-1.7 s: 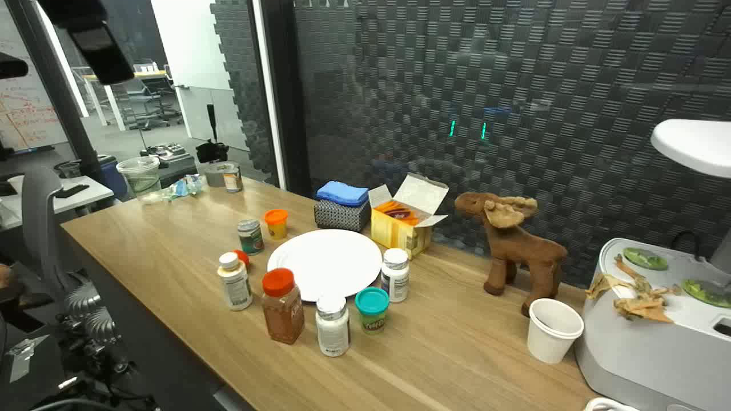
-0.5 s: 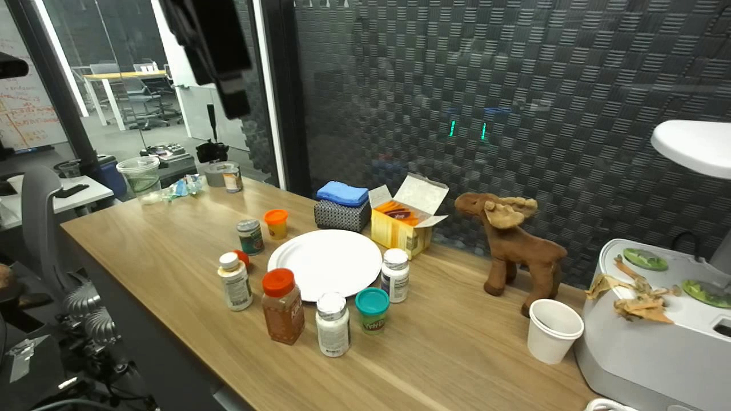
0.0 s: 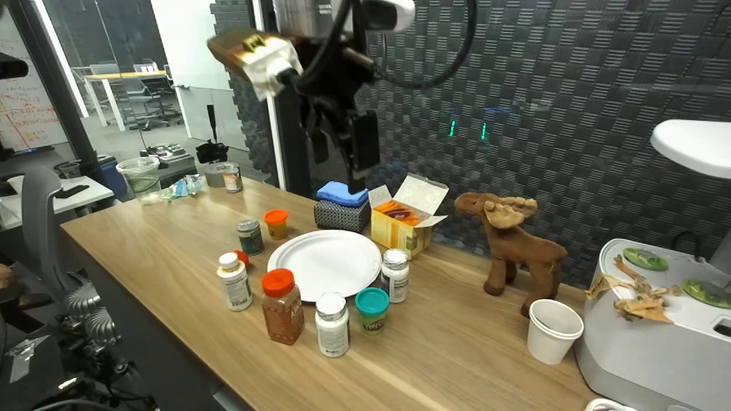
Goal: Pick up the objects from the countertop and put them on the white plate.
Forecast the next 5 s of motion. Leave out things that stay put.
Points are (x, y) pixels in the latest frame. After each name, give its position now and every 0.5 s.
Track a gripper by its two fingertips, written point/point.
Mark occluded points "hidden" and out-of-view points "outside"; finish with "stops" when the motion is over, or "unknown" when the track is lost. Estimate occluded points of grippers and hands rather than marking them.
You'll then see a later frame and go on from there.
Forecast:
white bottle with purple label: (395, 275) (395, 275) (395, 275) (395, 275) (395, 275) (398, 274) (385, 261) (345, 230) (327, 215) (338, 228) (342, 239)
gripper: (357, 192)/(323, 164) (385, 234)/(352, 211) (397, 256)/(364, 234) (405, 261)/(372, 239) (406, 273)/(375, 248) (399, 266)/(385, 253) (411, 254)/(395, 243) (351, 197)/(337, 187) (330, 210)/(316, 201) (346, 223)/(332, 215) (346, 234)/(332, 225)

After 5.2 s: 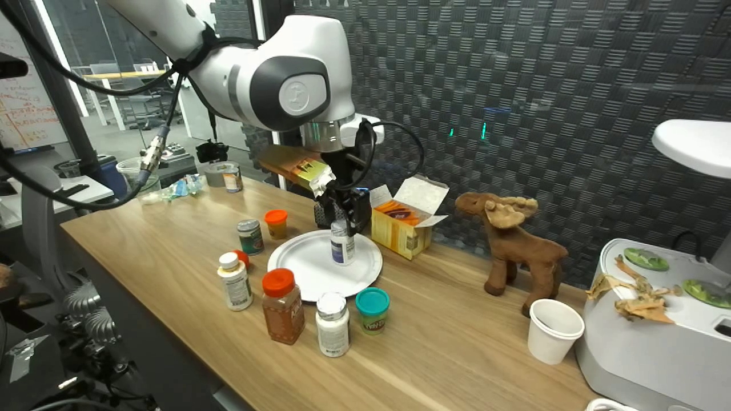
white bottle with grey label: (332, 324) (332, 324) (332, 324) (332, 324) (332, 324) (332, 324) (332, 323) (345, 307) (353, 254) (332, 237) (332, 251)
gripper: (352, 234)/(332, 223) (381, 213)/(349, 195) (375, 244)/(347, 212) (351, 298)/(336, 254) (332, 305)/(325, 259) (331, 318)/(325, 273) (333, 323)/(331, 290) (345, 309)/(343, 287) (367, 243)/(361, 226) (334, 230)/(327, 217) (331, 247)/(322, 234)

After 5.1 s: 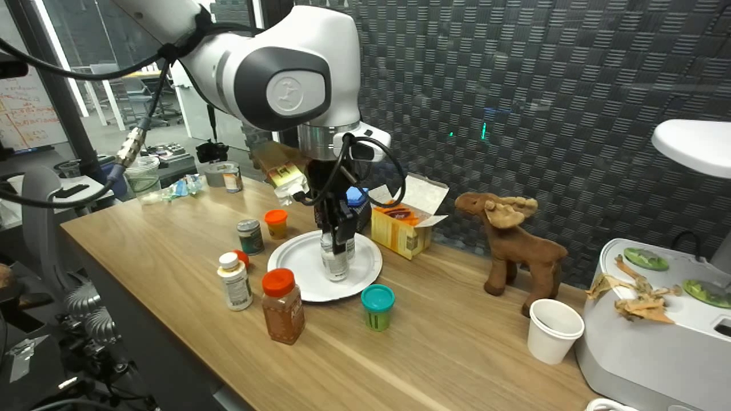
white bottle with grey label: (335, 256) (351, 257) stops
green tub with teal lid: (378, 307) (378, 307) (378, 307) (378, 307) (378, 307) (378, 308) (378, 309) (378, 304) (383, 288) (342, 269) (310, 260)
gripper: (338, 252)/(328, 239) (355, 255)/(342, 240) (378, 235)/(355, 207) (398, 273)/(374, 234) (389, 298)/(366, 256) (385, 305)/(361, 265) (384, 316)/(361, 277) (383, 321)/(368, 295) (396, 309)/(381, 287) (350, 273)/(338, 254) (312, 267)/(299, 250)

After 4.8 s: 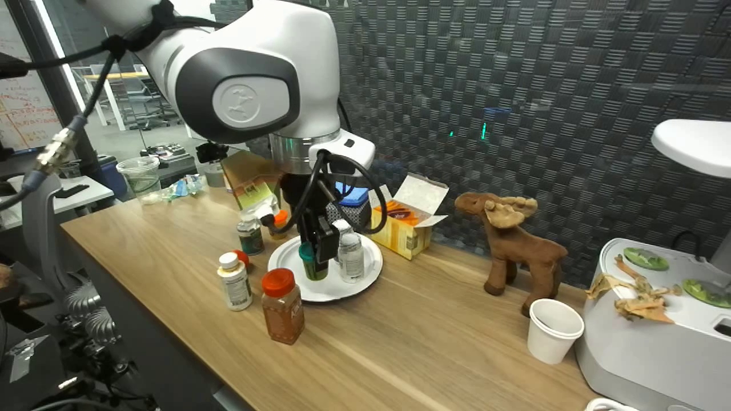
green tub with teal lid: (314, 260) (304, 261) (311, 266) (321, 269) (328, 272) stops
gripper: (321, 269)/(309, 252) (311, 269)/(298, 253) (318, 275)/(303, 259) (329, 274)/(314, 258) (336, 276)/(311, 250) (346, 266)/(319, 237) (337, 237)/(309, 207) (336, 248)/(309, 218) (334, 267)/(310, 239) (302, 287)/(279, 259) (290, 303)/(273, 281)

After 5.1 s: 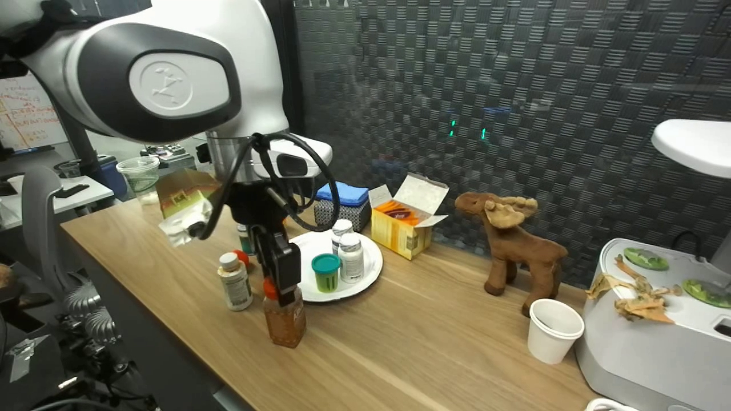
white bottle with purple label: (343, 242) (343, 242) (343, 242) (343, 242) (345, 242) (353, 242) (359, 242) stops
spice jar with red lid: (283, 311) (281, 294) (262, 218) (290, 220) (312, 233) (329, 242) (336, 243) stops
gripper: (287, 302)/(274, 284) (281, 283)/(271, 268) (259, 205)/(250, 198) (293, 199)/(283, 193) (313, 228)/(302, 221) (336, 236)/(324, 229) (344, 237)/(326, 226) (347, 229)/(321, 214) (317, 230)/(298, 211) (260, 259)/(256, 231) (253, 272)/(258, 239)

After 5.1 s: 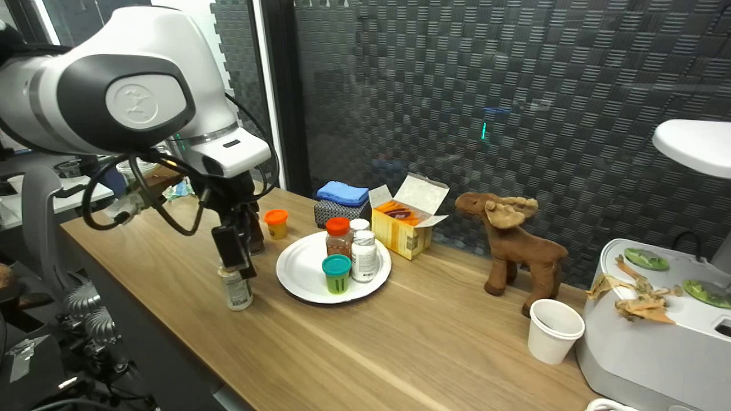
white bottle with tan neck: (234, 282) (234, 282) (229, 284) (227, 284) (227, 283) (227, 283) (229, 281) (250, 255) (287, 224) (319, 224) (327, 231)
gripper: (251, 274)/(257, 241) (245, 278)/(251, 252) (242, 270)/(243, 263) (236, 272)/(238, 262) (225, 276)/(232, 251) (219, 274)/(226, 249) (221, 269)/(224, 259) (234, 246)/(237, 237) (284, 208)/(283, 200) (320, 215)/(317, 207) (329, 222)/(327, 215)

